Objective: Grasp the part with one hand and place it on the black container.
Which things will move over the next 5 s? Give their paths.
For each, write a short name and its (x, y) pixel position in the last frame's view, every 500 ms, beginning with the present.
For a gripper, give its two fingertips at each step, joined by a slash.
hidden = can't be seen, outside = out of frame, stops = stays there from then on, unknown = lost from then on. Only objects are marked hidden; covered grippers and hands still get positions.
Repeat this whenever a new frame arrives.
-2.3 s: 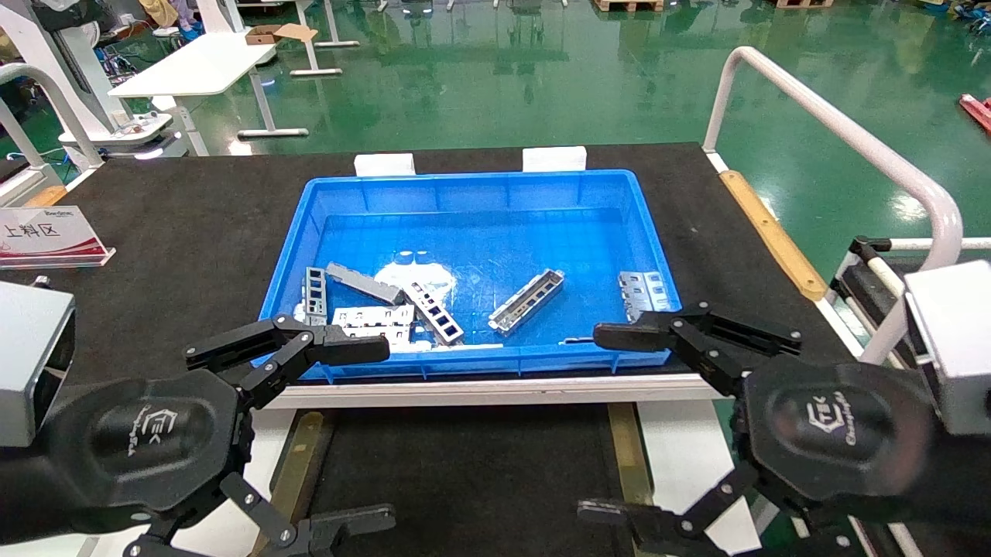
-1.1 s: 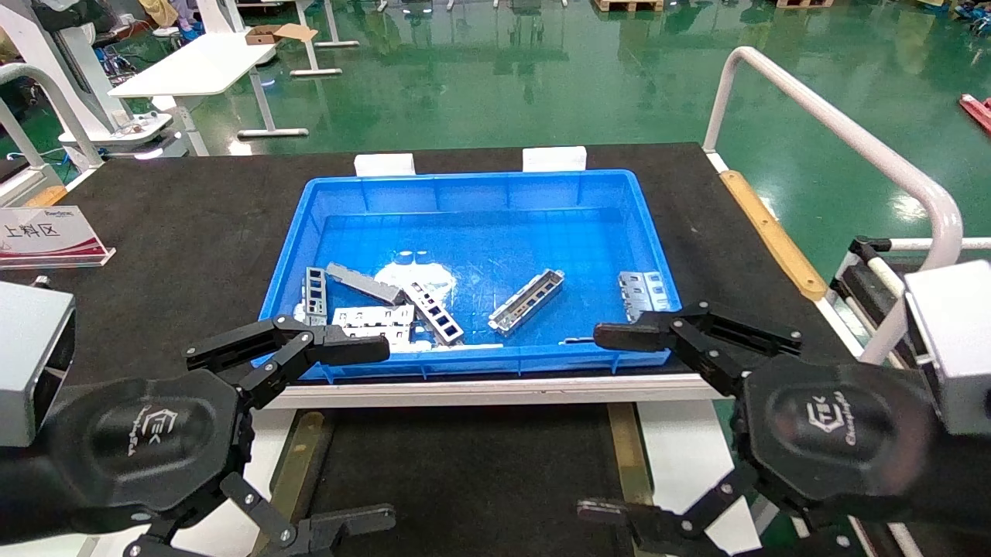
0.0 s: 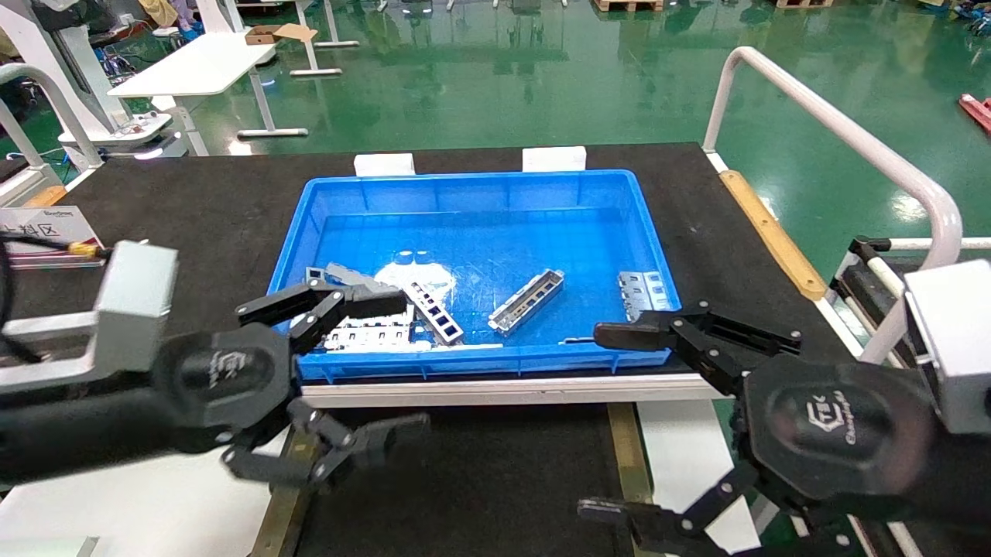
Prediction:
robot's left gripper: (418, 405)/(401, 308) (464, 327)/(438, 261) (506, 292)/(476, 240) (501, 277)/(466, 234) (505, 289)/(470, 248) (511, 302)/(475, 263) (517, 311)/(480, 273) (520, 305)/(484, 270) (521, 303)/(494, 277) (512, 306)/(501, 295) (507, 291)/(503, 288)
robot's right gripper: (644, 495)/(646, 359) (644, 495)/(646, 359) (644, 495)/(646, 359) (644, 495)/(646, 359) (644, 495)/(646, 359) (644, 495)/(646, 359) (644, 494)/(645, 359) (639, 487)/(641, 363) (625, 460)/(628, 380) (618, 432)/(619, 403) (617, 420)/(617, 414)

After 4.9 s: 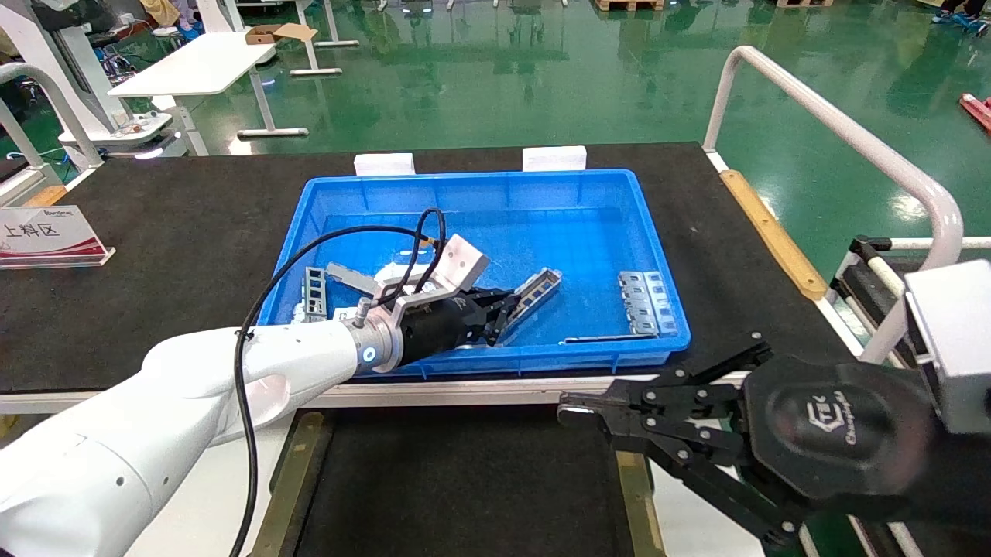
grey slotted metal part: (526, 303) (526, 248) (535, 325) (543, 402) (514, 445) (474, 480) (460, 477) stops
robot's left gripper: (507, 297)/(503, 293) (510, 246)/(507, 244) (544, 226)/(541, 224) (536, 368)/(535, 364) (480, 463)/(478, 460) (447, 480)/(445, 477) (441, 469)/(439, 468) (447, 472)/(445, 472) (443, 470)/(441, 470) (447, 474)/(444, 475) (446, 478)/(442, 479)

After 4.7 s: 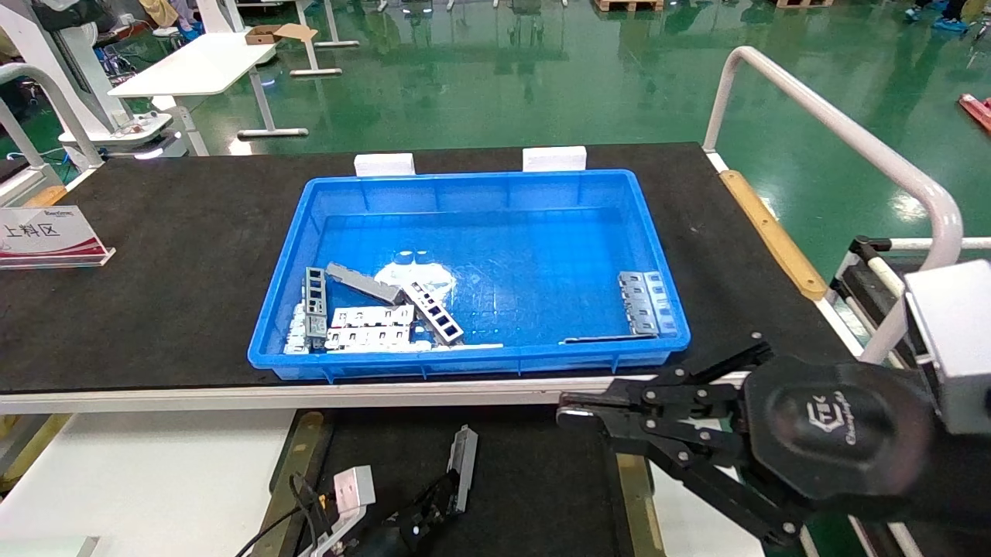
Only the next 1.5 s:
robot's left gripper: (446, 476)/(444, 477) (448, 477)/(440, 478) (464, 483)/(440, 477) (458, 543)/(426, 504)
robot's right gripper: (617, 420)/(617, 414) (618, 431)/(619, 403) (626, 462)/(628, 379) (639, 487)/(641, 363)

